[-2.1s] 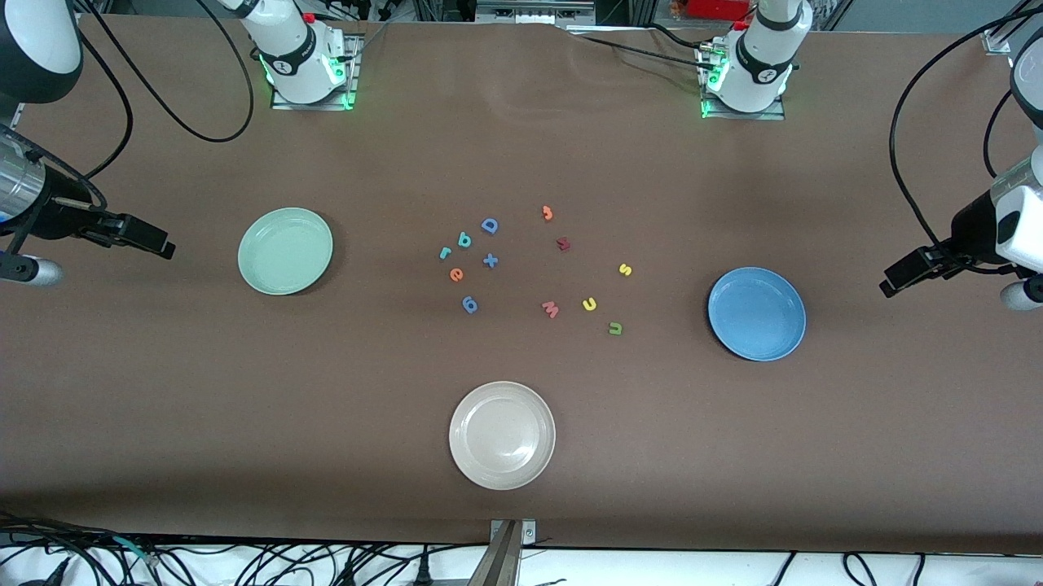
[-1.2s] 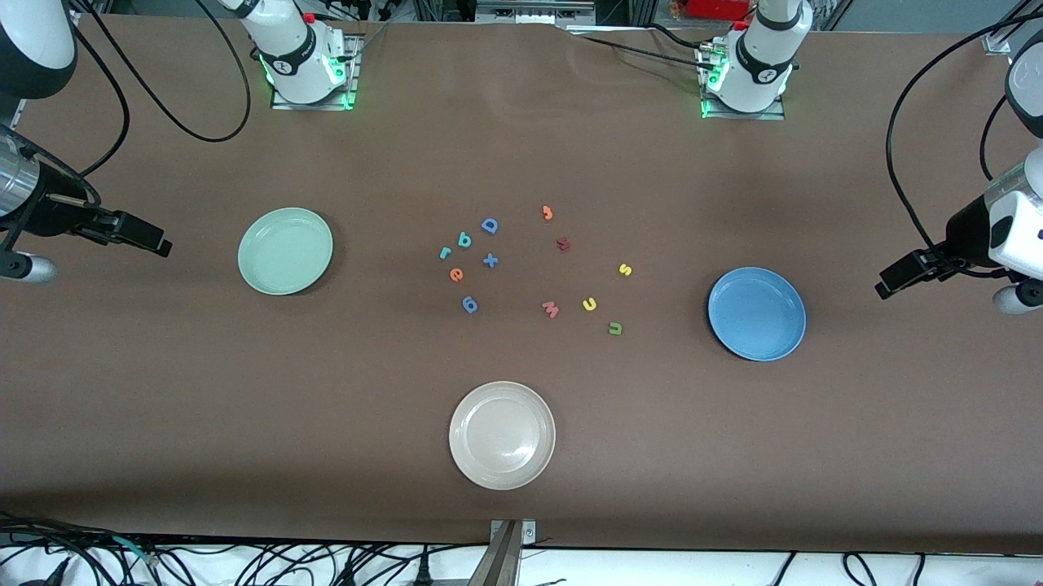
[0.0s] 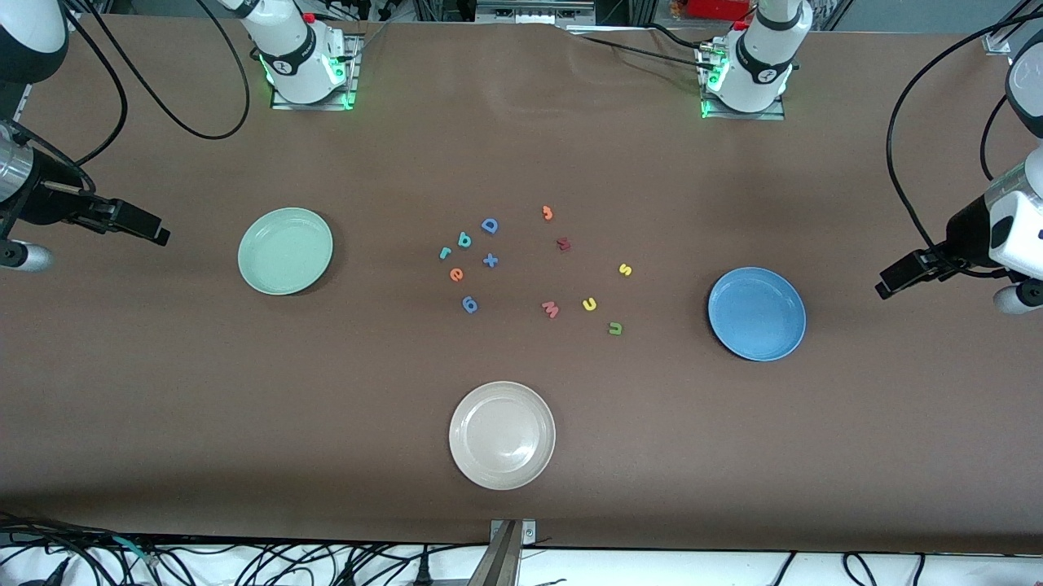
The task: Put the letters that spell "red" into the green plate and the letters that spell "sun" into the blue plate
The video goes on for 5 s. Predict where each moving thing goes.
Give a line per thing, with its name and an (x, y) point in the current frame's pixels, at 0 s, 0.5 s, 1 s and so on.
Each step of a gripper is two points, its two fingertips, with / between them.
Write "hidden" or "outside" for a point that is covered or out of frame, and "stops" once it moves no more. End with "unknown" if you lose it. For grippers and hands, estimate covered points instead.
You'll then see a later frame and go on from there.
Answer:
robot's right gripper: (110, 228)/(164, 239) (96, 222)/(153, 233) (108, 219)/(163, 234) (108, 219)/(164, 234) (109, 219)/(165, 233) (111, 218)/(166, 233) (111, 218)/(166, 232) (110, 217)/(166, 232) (111, 213)/(167, 227) (122, 214)/(178, 228) (172, 216)/(225, 232)

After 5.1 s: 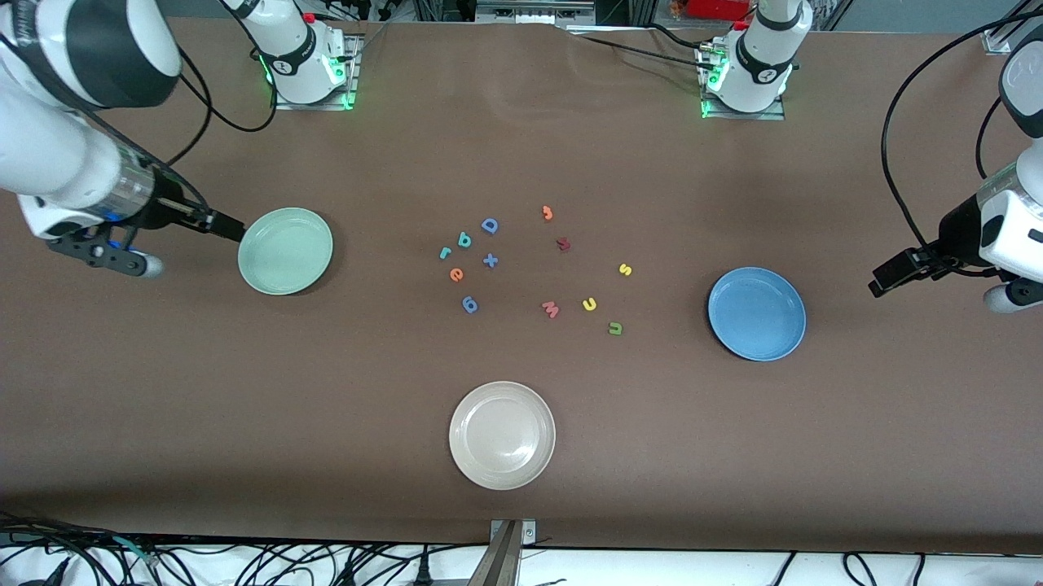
robot's left gripper: (873, 290)/(925, 274) (873, 290)/(925, 274) (873, 290)/(925, 274) (874, 290)/(926, 274) (879, 290)/(931, 274) (880, 290)/(932, 273) (882, 284)/(934, 267) (882, 283)/(935, 267) (883, 283)/(935, 266) (878, 283)/(931, 266) (840, 290)/(891, 276)
robot's right gripper: (185, 218)/(237, 235) (282, 221)/(329, 242) (359, 222)/(399, 243) (399, 216)/(434, 234) (421, 222)/(455, 237) (416, 231)/(450, 244) (418, 241)/(451, 253) (421, 245)/(452, 257) (435, 248)/(457, 257) (443, 253)/(451, 256) (441, 255)/(449, 258)

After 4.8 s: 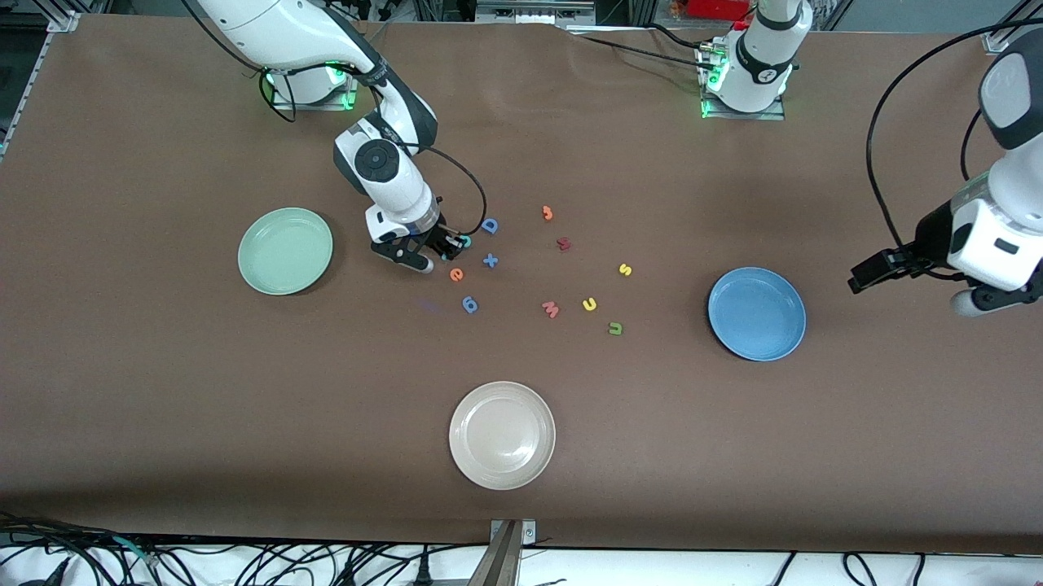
robot's left gripper: (851, 287)/(903, 272) (823, 298)/(873, 284) (776, 309)/(823, 295) (711, 306)/(755, 286) (646, 317)/(689, 301) (602, 324)/(644, 313) (586, 327)/(628, 321) (594, 324)/(636, 322) (595, 323)/(635, 322) (592, 320)/(628, 319) (596, 320)/(623, 319)
robot's right gripper: (443, 253)/(451, 256) (425, 259)/(433, 263) (382, 258)/(392, 262) (310, 261)/(320, 263) (272, 255)/(283, 256) (276, 246)/(286, 247) (279, 234)/(288, 235) (272, 230)/(297, 233) (255, 240)/(295, 245) (238, 241)/(282, 247) (302, 233)/(344, 247)

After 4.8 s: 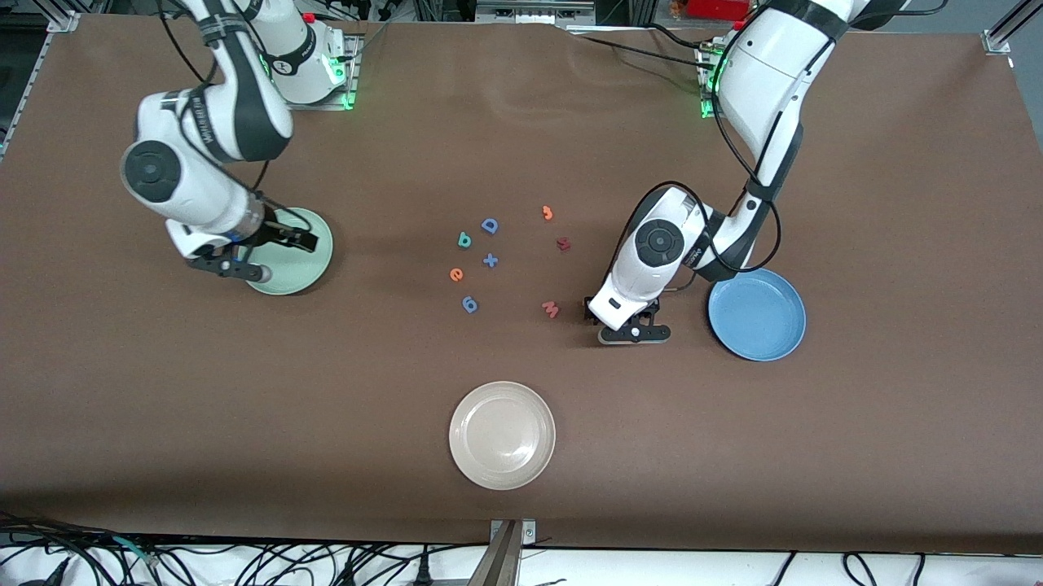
robot's left gripper: (593, 320)/(626, 319) (607, 322)/(616, 322) (610, 325)/(613, 325) (608, 328)/(618, 327) (603, 333)/(634, 329) (604, 334)/(637, 329) (604, 335)/(644, 328) (608, 332)/(651, 324) (614, 330)/(657, 319) (628, 299)/(675, 285) (635, 310)/(681, 293)
robot's right gripper: (266, 238)/(309, 247) (353, 236)/(392, 254) (421, 244)/(455, 264) (438, 242)/(473, 260) (447, 230)/(481, 248) (446, 228)/(478, 245) (453, 231)/(475, 243) (460, 235)/(471, 241) (433, 234)/(444, 240) (355, 238)/(368, 242) (291, 244)/(305, 246)

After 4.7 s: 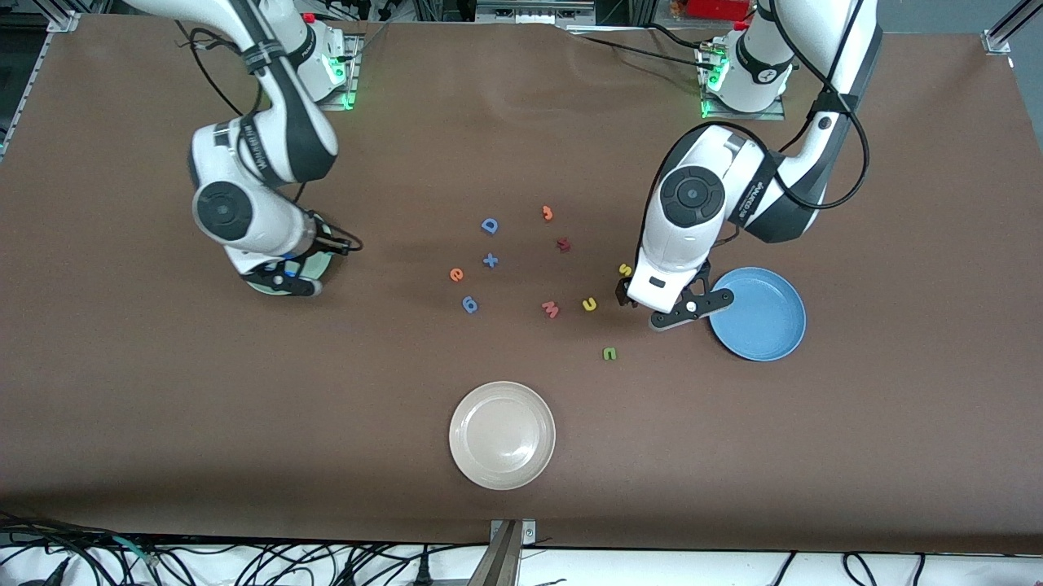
robot's left gripper: (633, 302)/(679, 286) (641, 316)/(686, 297) (642, 322)/(687, 303) (640, 325)/(684, 306) (633, 329)/(677, 311) (629, 336)/(673, 318) (610, 346)/(654, 333) (598, 357)/(641, 349) (585, 354)/(627, 348) stops
robot's right gripper: (321, 244)/(334, 247) (285, 243)/(298, 245) (290, 239)/(302, 240) (290, 238)/(307, 241) (267, 241)/(307, 247) (224, 236)/(268, 244) (206, 239)/(254, 250) (318, 246)/(360, 265) (401, 259)/(438, 280) (431, 263)/(464, 285) (433, 259)/(466, 279)

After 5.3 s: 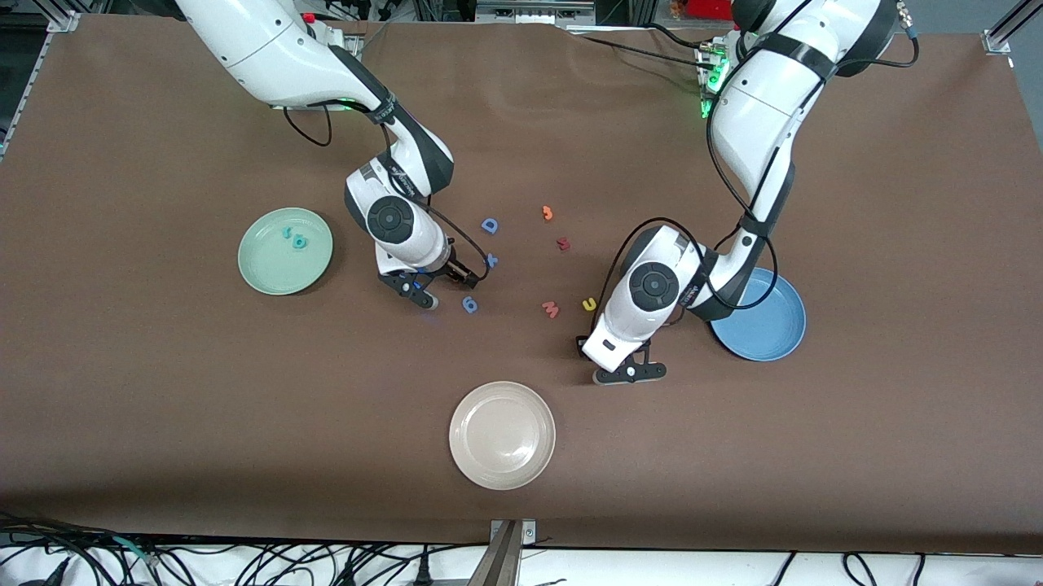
orange letter e: hidden hidden hidden hidden hidden hidden (215, 254) (235, 251) (256, 247) hidden hidden
robot's left gripper: (588, 355)/(613, 353) (589, 355)/(610, 353) (589, 355)/(607, 354) (589, 355)/(606, 354) (589, 355)/(605, 354) (590, 355)/(604, 354) (591, 356)/(605, 355) (600, 362)/(613, 361) (609, 368)/(622, 366) (622, 374)/(635, 372) (658, 366)/(672, 364)
robot's right gripper: (438, 261)/(468, 280) (451, 269)/(464, 277) (448, 269)/(458, 275) (397, 267)/(408, 273) (324, 262)/(337, 267) (253, 257)/(267, 261) (208, 252)/(222, 254) (231, 252)/(244, 254) (249, 247)/(261, 249) (250, 246)/(267, 249) (221, 246)/(261, 252)

